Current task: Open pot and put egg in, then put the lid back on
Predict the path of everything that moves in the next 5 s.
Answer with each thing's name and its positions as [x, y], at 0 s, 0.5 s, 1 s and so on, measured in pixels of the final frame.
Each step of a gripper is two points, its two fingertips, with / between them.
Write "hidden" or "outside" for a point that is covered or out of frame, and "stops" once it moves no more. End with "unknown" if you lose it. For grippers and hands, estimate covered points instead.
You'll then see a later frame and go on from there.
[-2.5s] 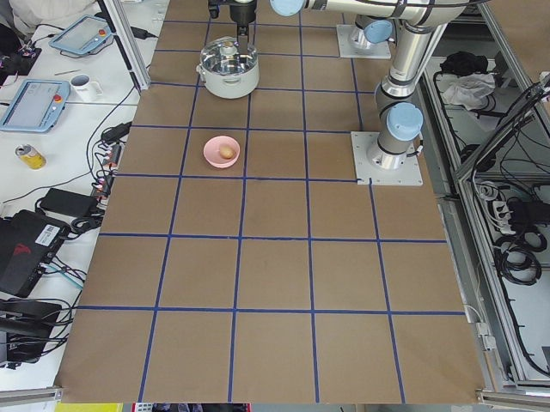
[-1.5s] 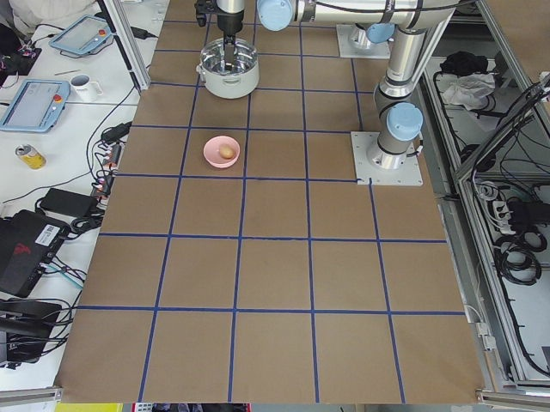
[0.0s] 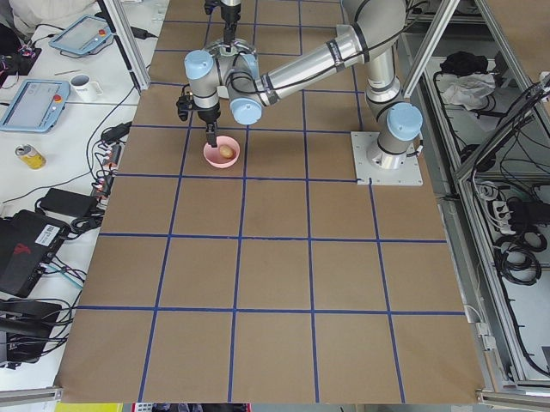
brown egg: [226, 152] [226, 152] [226, 152] [226, 152] [226, 152] [227, 148] [228, 140] [229, 130] [227, 79] [227, 65] [228, 61]
glass pot lid: [229, 55] [229, 55] [229, 55] [230, 46] [231, 38] [232, 27] [232, 13] [233, 1] hidden hidden hidden
robot's left gripper: [215, 146]/[215, 128] [224, 153]/[222, 135] [225, 156]/[223, 139] [227, 159]/[225, 142] [228, 161]/[226, 144] [229, 160]/[227, 148] [228, 157]/[227, 148] [233, 137]/[231, 128] [232, 85]/[231, 76] [227, 60]/[227, 51] [224, 58]/[226, 50]
robot's right gripper: [229, 54]/[233, 43] [230, 55]/[233, 47] [231, 55]/[233, 49] [231, 54]/[233, 48] [234, 43]/[235, 37] [236, 14]/[236, 9] outside stops

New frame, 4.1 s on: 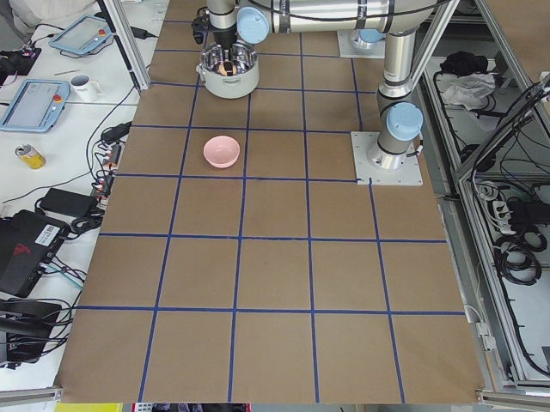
robot's left gripper: [231, 76]/[230, 67] [224, 59]/[225, 50] [225, 60]/[227, 52] [231, 68]/[232, 60] [232, 72]/[233, 64] [235, 76]/[236, 69] [235, 78]/[236, 70] [235, 80]/[236, 72] [234, 79]/[235, 68] [232, 68]/[235, 53] [236, 57]/[238, 42]

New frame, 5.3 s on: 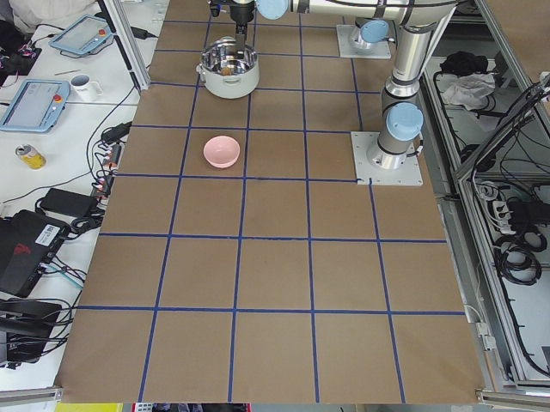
glass pot lid: hidden hidden [230, 43] [230, 45] [230, 50] stops
robot's left gripper: [240, 59]/[242, 43] [251, 62]/[252, 46] stops
robot's right gripper: outside [238, 9]/[238, 3] [235, 32]/[235, 26] [235, 49]/[235, 43] [236, 54]/[235, 48] [235, 55]/[235, 48] [236, 55]/[236, 49] [236, 56]/[235, 49] [234, 53]/[233, 47] stops

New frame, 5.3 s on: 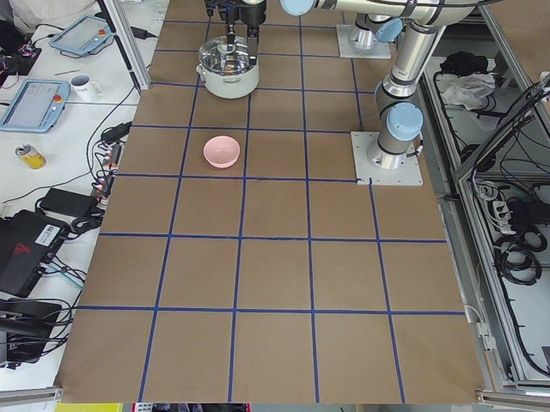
robot's right gripper: [230, 52]/[230, 46] [231, 53]/[231, 46] [231, 52]/[230, 46] [231, 53]/[231, 46] [232, 53]/[231, 47] [232, 54]/[231, 47] [232, 53]/[231, 47] [232, 53]/[231, 46] [234, 45]/[233, 32] [244, 11]/outside outside

